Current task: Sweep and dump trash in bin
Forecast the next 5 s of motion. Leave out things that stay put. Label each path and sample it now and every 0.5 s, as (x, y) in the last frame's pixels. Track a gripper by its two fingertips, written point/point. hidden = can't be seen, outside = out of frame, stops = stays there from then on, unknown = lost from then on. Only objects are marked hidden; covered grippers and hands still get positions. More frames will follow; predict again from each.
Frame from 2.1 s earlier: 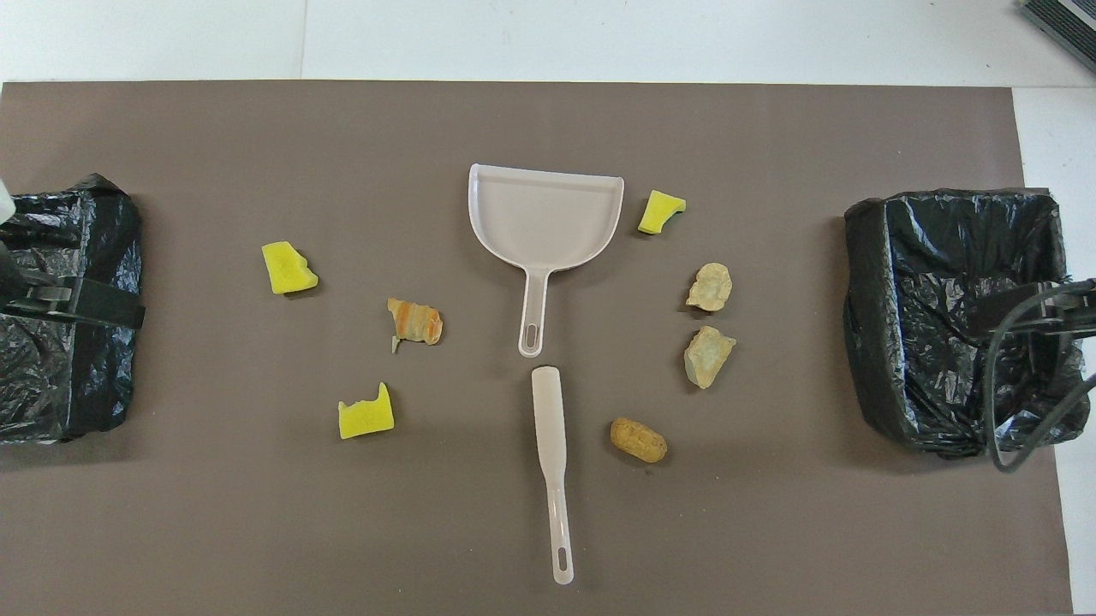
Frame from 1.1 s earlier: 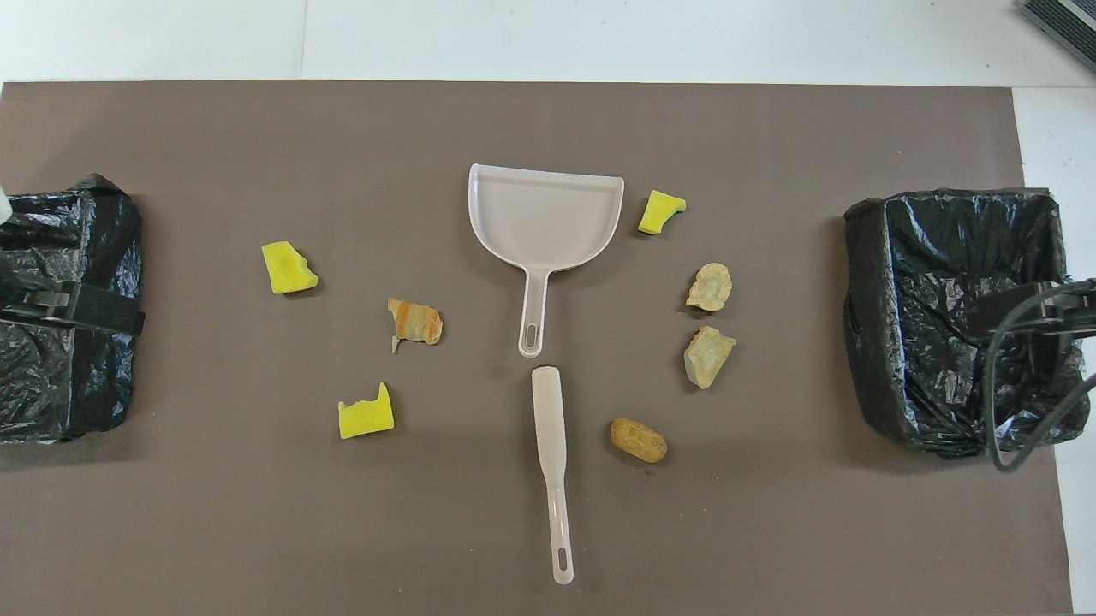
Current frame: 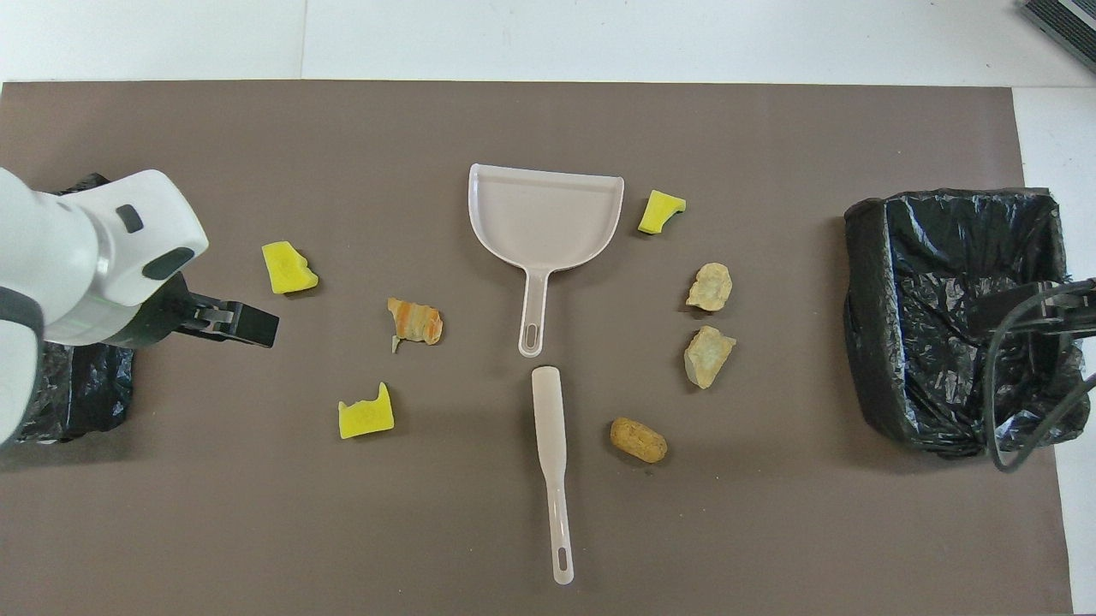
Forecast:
beige hand brush: (553, 469) (553, 469) (553, 469) (553, 469) (553, 469) (553, 469) (553, 469) (552, 469) (549, 469) (526, 468) (443, 415)
robot's left gripper: (266, 334)/(182, 322) (415, 348)/(338, 345) (529, 430)/(459, 419) (580, 509)/(513, 498) (586, 512)/(523, 502) (583, 505)/(531, 497) (583, 505)/(531, 498) (580, 508)/(532, 501) (563, 511)/(539, 507) (538, 516)/(519, 515) (460, 464)/(439, 466)
robot's right gripper: (1073, 324)/(976, 323) (1074, 324)/(977, 323) (1075, 328)/(979, 326) (1031, 348)/(935, 346) (956, 341)/(865, 339) (895, 326)/(809, 323) (902, 323)/(816, 322) (908, 320)/(823, 320) (895, 320)/(809, 318) (877, 322)/(793, 317) (801, 305)/(718, 293)

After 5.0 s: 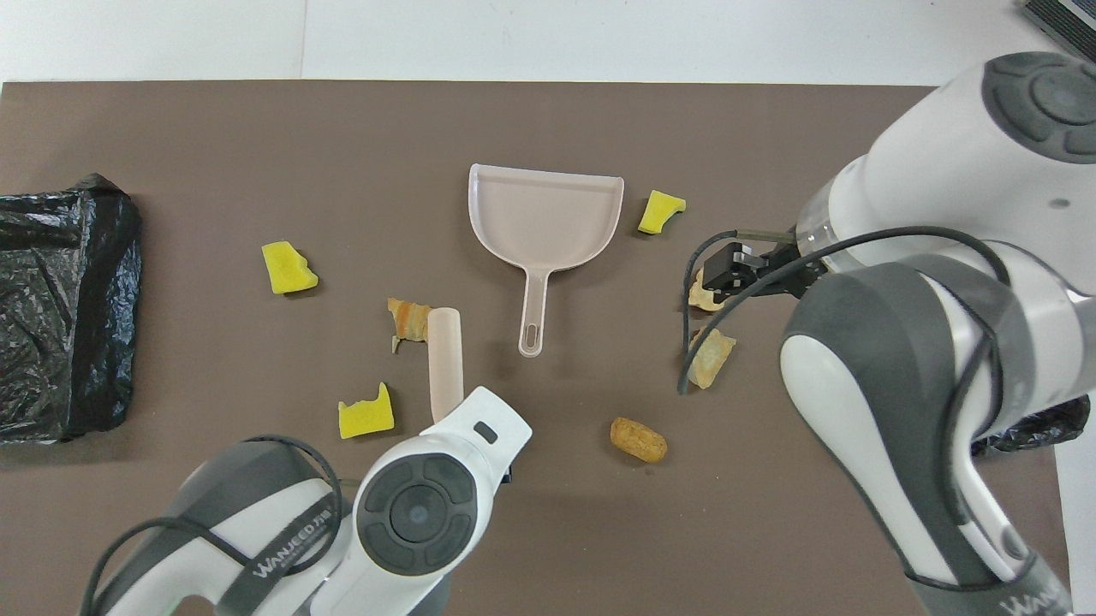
beige dustpan: (545, 233) (545, 233) (545, 233) (545, 233) (545, 232) (544, 226) (540, 227) (551, 325) (561, 373) (542, 374) (539, 371)
beige hand brush: (447, 418) (335, 344) (221, 270) (200, 262) (268, 292) (315, 330) (298, 341) (269, 382) (300, 407) (333, 381) (391, 384)
yellow sponge chunk: (288, 269) (288, 269) (288, 269) (288, 269) (317, 293) (357, 336) (367, 342) (367, 342) (367, 342) (377, 341) (434, 342)
orange-striped bread scrap: (414, 322) (414, 322) (414, 322) (414, 322) (414, 322) (414, 322) (414, 322) (414, 322) (414, 322) (422, 319) (471, 315)
robot's left gripper: (463, 467)/(442, 469) (350, 386)/(329, 388) (224, 316)/(204, 314) (182, 304)/(164, 298) (249, 328)/(233, 320) (314, 371)/(299, 361) (299, 376)/(279, 375) (279, 427)/(259, 431) (316, 442)/(297, 446) (343, 416)/(325, 415) (389, 420)/(372, 416)
robot's right gripper: (804, 306)/(721, 294) (673, 291)/(601, 274) (592, 302)/(526, 289) (563, 311)/(500, 301) (562, 315)/(511, 309) (549, 311)/(528, 310) (605, 303)/(583, 312) (660, 352)/(652, 373) (665, 356)/(665, 378) (638, 363)/(636, 385) (637, 364)/(635, 386)

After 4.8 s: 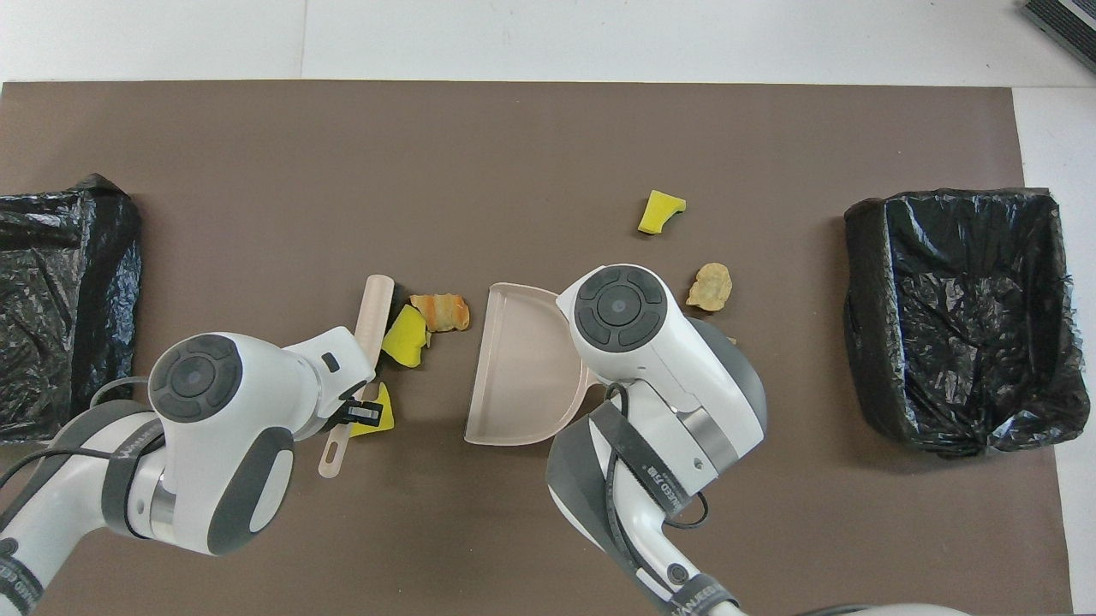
beige hand brush: (358, 371) (455, 410) (447, 417) (404, 442) (363, 489) (393, 450) (478, 432) (476, 424) (468, 411) (491, 419) (482, 425)
yellow sponge chunk: (404, 337) (492, 351) (497, 369) (494, 376) (486, 380) (490, 379) (531, 372) (537, 377) stops
notched yellow sponge chunk: (368, 414) (370, 412) (372, 412) (380, 413) (375, 416) (396, 394) (494, 377) (500, 372) (492, 352) (497, 360) (501, 369)
orange-striped bread scrap: (442, 313) (530, 319) (542, 323) stops
robot's left gripper: (361, 410)/(343, 407) (452, 448)/(435, 442) (487, 468)/(469, 464) (425, 467)/(406, 475) (390, 518)/(372, 528) (416, 478)/(399, 486) (494, 465)/(477, 468) (501, 463)/(484, 466) (484, 447)/(465, 450) (513, 457)/(494, 460) (503, 464)/(482, 468)

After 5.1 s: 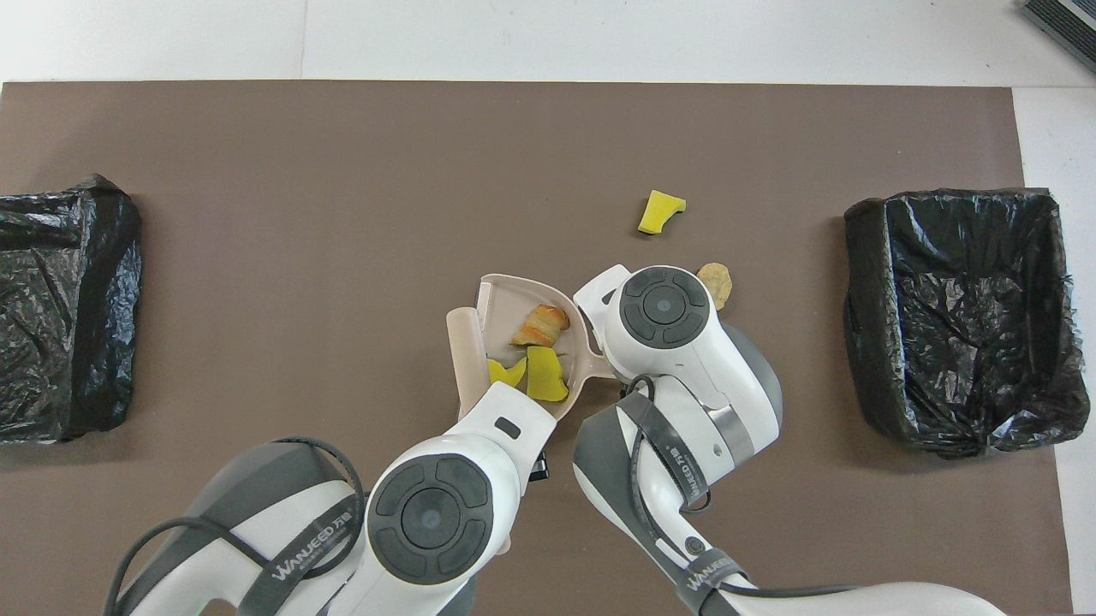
beige dustpan: (533, 356) (569, 324) (696, 269) (898, 253) (1051, 289) (1076, 301) (1075, 305) (1073, 305) (1068, 284) (1071, 290) (1011, 284)
beige hand brush: (479, 426) (409, 391) (336, 353) (365, 373) (473, 451) (501, 474) (512, 483) stops
yellow sponge chunk: (545, 373) (581, 341) (705, 292) (904, 283) (1068, 315) (1092, 317) (1035, 326) (983, 334) (984, 334) (985, 334) hidden
notched yellow sponge chunk: (502, 370) (529, 338) (650, 284) (853, 270) (1023, 312) (1047, 324) (1055, 327) (1064, 326) (1033, 309) (1015, 295) hidden
orange-striped bread scrap: (541, 325) (579, 293) (702, 237) (900, 224) (1063, 260) (1087, 272) (1023, 284) (954, 293) (945, 294) (945, 294) hidden
robot's left gripper: (500, 465)/(480, 470) (433, 430)/(412, 436) (349, 391)/(329, 395) (378, 406)/(357, 408) (491, 492)/(472, 494) (524, 529)/(506, 531) (530, 496)/(480, 508) (476, 408)/(410, 425) (377, 327)/(305, 337) (257, 308)/(179, 307) (174, 298)/(86, 295)
robot's right gripper: (632, 359)/(630, 379) (672, 333)/(668, 354) (812, 279)/(807, 303) (1041, 282)/(1035, 306) outside outside outside outside outside outside outside

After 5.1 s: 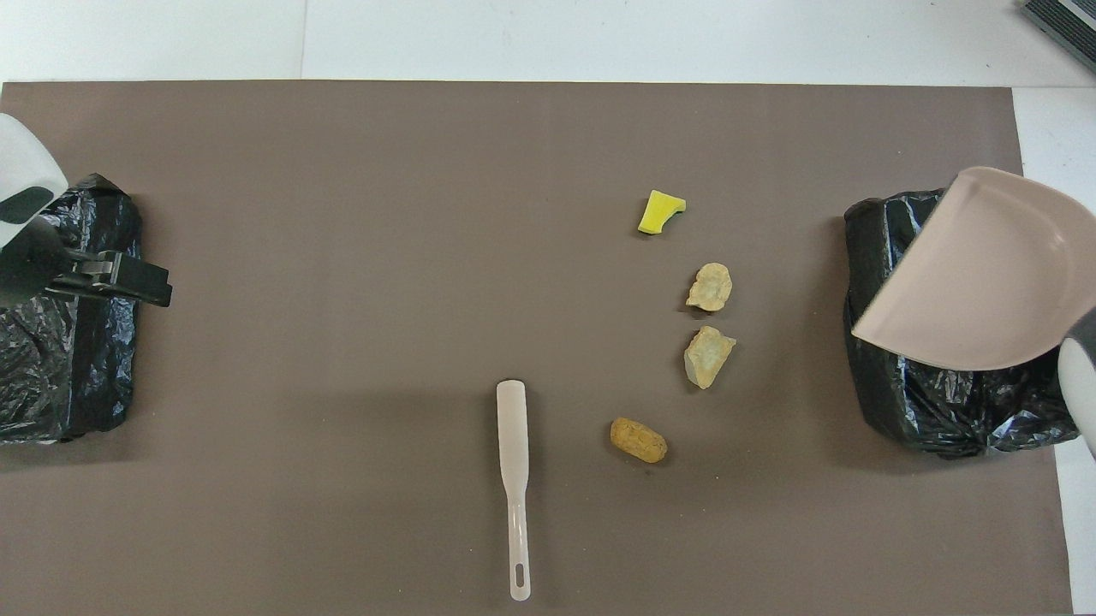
beige dustpan: (990, 281) (829, 259) (687, 237) (566, 212) (521, 200) (509, 207) stops
beige hand brush: (515, 484) (515, 484) (515, 484) (515, 484) (515, 484) (515, 484) (515, 484) (515, 484) (516, 484) (519, 484) (584, 471)
robot's left gripper: (159, 294)/(68, 290) (152, 294)/(61, 291) (150, 294)/(58, 291) (141, 292)/(48, 290) (146, 286)/(53, 284) (150, 288)/(58, 284) (172, 286)/(79, 279) (223, 256)/(137, 245) (317, 229)/(242, 212) (416, 216)/(348, 202) (495, 241)/(431, 227)
robot's right gripper: outside (885, 357)/(856, 366) (705, 317)/(679, 319) (568, 297)/(545, 296) (525, 274)/(504, 273) (530, 282)/(475, 281) (563, 365)/(488, 369) (552, 505)/(481, 508) (555, 527)/(490, 529) (530, 528)/(511, 528) (568, 524)/(549, 524)

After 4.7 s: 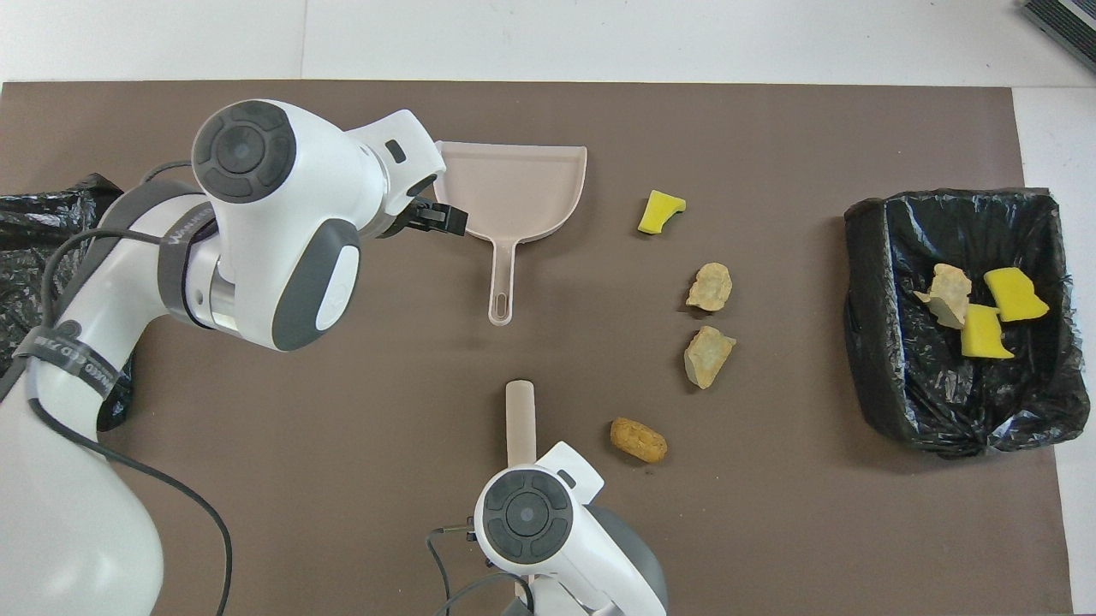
beige dustpan: (509, 207) (509, 207) (509, 207) (508, 207) (507, 199) (479, 170) (454, 218) (442, 271) (470, 327) (490, 345) (501, 341)
beige hand brush: (522, 488) (617, 463) (736, 384) (773, 344) (724, 361) (723, 388) (705, 470) (660, 461) (629, 429) (596, 407) (564, 393)
small tan food scrap: (709, 287) (709, 287) (709, 287) (705, 289) (671, 306) (651, 317) (651, 317) (651, 317) (645, 303) stops
pale angular food scrap: (707, 356) (707, 356) (707, 356) (707, 356) (676, 367) (654, 376) (654, 376) (651, 375) (613, 348) (573, 324) (539, 302)
brown nugget: (639, 440) (639, 440) (639, 440) (639, 440) (639, 440) (639, 440) (638, 440) (623, 433) (596, 419) (569, 414) (547, 408)
robot's left gripper: (447, 220)/(381, 206) (507, 248)/(443, 236) (547, 284)/(486, 274) (537, 287)/(489, 281) (520, 282)/(498, 281) (466, 255)/(445, 250) (377, 275)/(363, 258) (335, 292)/(333, 270) (363, 326)/(365, 304) (383, 356)/(384, 333) (397, 353)/(397, 331)
robot's right gripper: (534, 528)/(516, 529) (615, 517)/(595, 517) (777, 426)/(757, 431) (811, 363)/(793, 370) (742, 397)/(725, 401) (727, 424)/(708, 424) (719, 526)/(698, 522) (657, 516)/(639, 510) (637, 473)/(620, 470) (611, 444)/(594, 442) (566, 437)/(549, 434)

